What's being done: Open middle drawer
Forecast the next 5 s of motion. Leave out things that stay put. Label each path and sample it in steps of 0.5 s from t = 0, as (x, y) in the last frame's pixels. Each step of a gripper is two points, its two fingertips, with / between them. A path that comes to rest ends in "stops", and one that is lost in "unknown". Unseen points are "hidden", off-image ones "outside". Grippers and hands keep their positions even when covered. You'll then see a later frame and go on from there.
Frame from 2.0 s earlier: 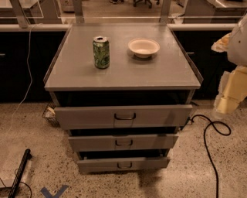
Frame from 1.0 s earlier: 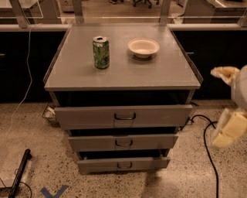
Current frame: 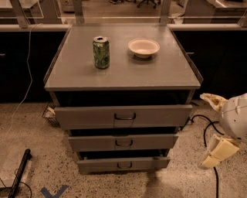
robot gripper: (201, 96)/(201, 166) (192, 107)/(189, 171) (183, 117)/(176, 176) (179, 121)/(172, 175) (175, 126)/(167, 174) (171, 130)/(159, 175) (170, 136)/(155, 175) (167, 135)/(153, 172) (165, 133)/(151, 169) (163, 132)/(150, 168) (159, 130)/(146, 166)

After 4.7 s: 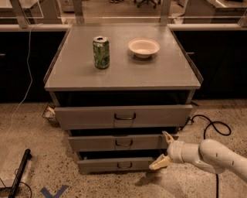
robot gripper: (163, 132)/(150, 167) (157, 129)/(144, 165) (155, 128)/(141, 160) (154, 128)/(140, 156) (156, 128)/(141, 154) (153, 128)/(141, 151) (146, 130)/(141, 143) (145, 133)/(142, 141) (144, 134)/(141, 142) (145, 135)/(142, 143) (146, 137)/(143, 145)

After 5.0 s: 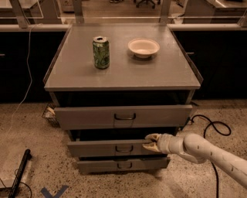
grey drawer with black handle: (123, 144) (123, 147) (123, 148) (123, 148) (123, 147) (123, 147) (123, 147) (123, 148) (123, 149) (123, 150) (123, 152)
robot gripper: (146, 137)/(143, 145) (147, 141)/(145, 149) (148, 142)/(146, 150) (148, 140)/(145, 151) (151, 134)/(143, 155) (150, 134)/(143, 156) (150, 133)/(142, 157) (147, 138)/(142, 153) (145, 143)/(142, 154) (145, 145)/(143, 155) (146, 148)/(143, 157)

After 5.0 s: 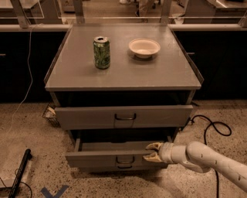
grey drawer with black handle: (123, 152) (123, 151) (123, 151) (123, 151) (123, 153) (123, 154) (123, 154) (123, 156) stops
robot gripper: (146, 148)/(143, 157) (148, 143)/(144, 157) (151, 139)/(144, 157) (154, 137)/(145, 165) (152, 145)/(147, 163) (151, 152)/(148, 161) (151, 153)/(148, 162) (152, 156)/(149, 166) (152, 158)/(150, 167) (155, 153)/(150, 171) (157, 147)/(150, 175)

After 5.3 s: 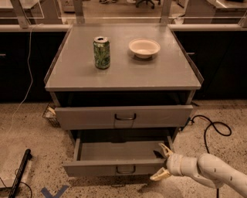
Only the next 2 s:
grey drawer with black handle: (123, 157) (123, 157) (123, 161) (123, 164) (123, 164)
robot gripper: (159, 144)/(151, 178) (155, 153)/(151, 169) (158, 165)/(156, 174) (160, 171)/(159, 179) (160, 171)/(159, 179)

